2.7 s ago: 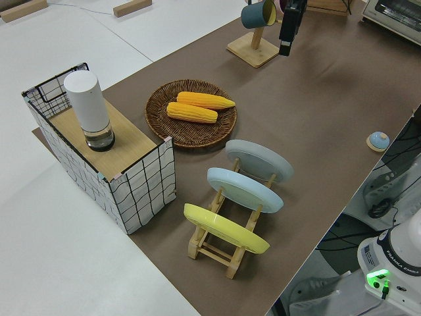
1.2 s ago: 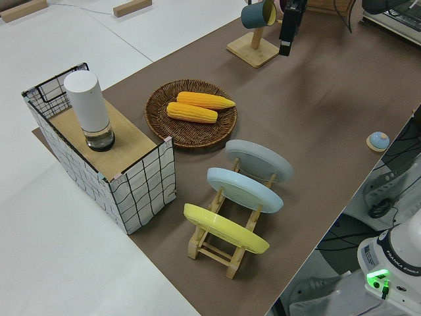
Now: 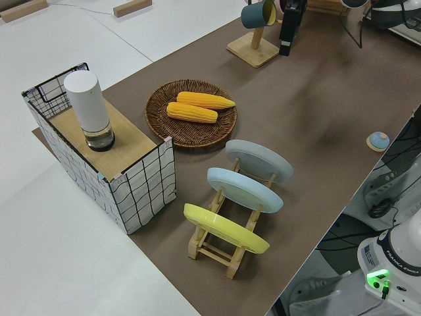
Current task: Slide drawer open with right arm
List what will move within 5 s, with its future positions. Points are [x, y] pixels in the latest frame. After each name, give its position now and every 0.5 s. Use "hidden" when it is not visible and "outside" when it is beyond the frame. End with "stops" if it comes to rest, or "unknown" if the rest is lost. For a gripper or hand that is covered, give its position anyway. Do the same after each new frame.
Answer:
wooden drawer: [326, 2] [327, 2] [329, 2] [332, 3] [336, 3] [340, 3] stops

